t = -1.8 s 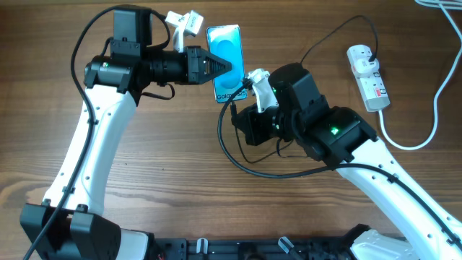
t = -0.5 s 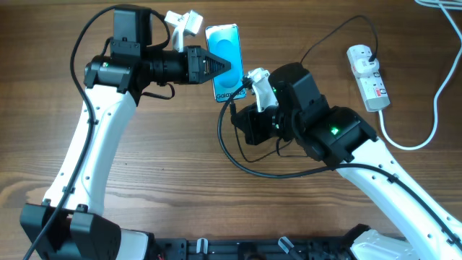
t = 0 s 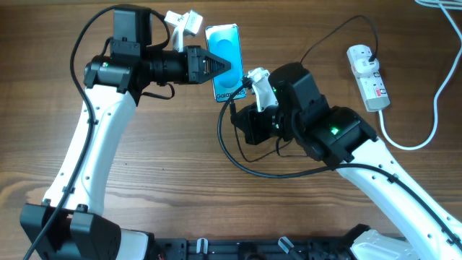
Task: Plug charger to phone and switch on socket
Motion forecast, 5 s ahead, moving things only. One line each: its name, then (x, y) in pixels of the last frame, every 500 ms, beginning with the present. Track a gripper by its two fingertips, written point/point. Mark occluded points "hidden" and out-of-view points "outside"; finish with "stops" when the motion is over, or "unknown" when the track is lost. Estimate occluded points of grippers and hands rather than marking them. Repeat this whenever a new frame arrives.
robot's right gripper: (234, 119)/(234, 119) (234, 119)/(234, 119) (234, 119)/(234, 119) (234, 119)/(234, 119) (234, 119)/(234, 119) (233, 119)/(234, 119) (232, 117)/(233, 117) (231, 116)/(231, 116) (229, 116)/(229, 116) (226, 110)/(231, 108) (216, 117)/(245, 105)

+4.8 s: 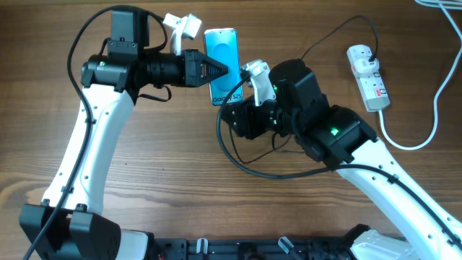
blue Galaxy phone: (223, 66) (217, 73) (229, 89) (238, 95) (239, 102) (241, 104) (241, 105) (249, 106) (253, 107) stops
black charger cable plug: (228, 110) (222, 114) (230, 124) (238, 128) (239, 133) (241, 135) (241, 135) (249, 136) (253, 136) stops
robot's left gripper: (226, 70)/(226, 70) (219, 76)/(220, 76) (231, 92)/(232, 92) (239, 97)/(239, 97) (242, 105)/(243, 105) (243, 108)/(244, 107) (239, 108)/(243, 107) (237, 109)/(244, 107) (225, 116)/(248, 111) (192, 73)/(228, 74) (184, 70)/(222, 72)
robot's right gripper: (220, 114)/(238, 106) (227, 112)/(262, 105) (246, 105)/(285, 104) (248, 105)/(287, 104) (249, 105)/(287, 105) (249, 105)/(287, 105) (249, 105)/(287, 105) (249, 106)/(288, 106) (267, 93)/(305, 98) (382, 54)/(414, 80) (415, 54)/(442, 83)

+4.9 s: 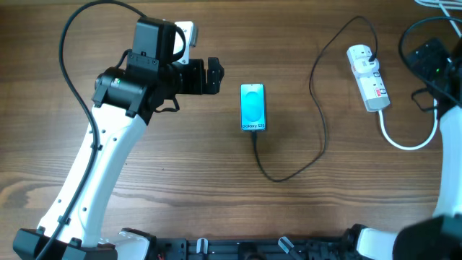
robot's right gripper: (422, 51)/(450, 81) (403, 51)/(427, 79) (395, 74)/(417, 100) (388, 75)/(410, 99) (382, 74)/(402, 98) (380, 74)/(401, 98) stops

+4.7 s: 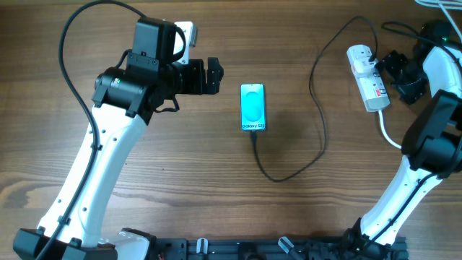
robot's right gripper: (378, 74)/(400, 97) (378, 74)/(401, 97) (377, 74)/(401, 96) (377, 74)/(401, 96) (374, 76)/(399, 98) (366, 74)/(391, 97) (392, 65)/(424, 94) (365, 117)/(402, 140) (365, 139)/(400, 164) (366, 139)/(400, 164) (371, 139)/(407, 165)

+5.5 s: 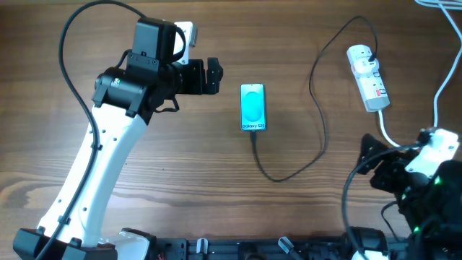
robot's right gripper: (364, 137)/(406, 148) (324, 142)/(364, 131) (321, 139)/(364, 124) (321, 138)/(364, 123) (327, 133)/(370, 124) (328, 136)/(369, 129) stops

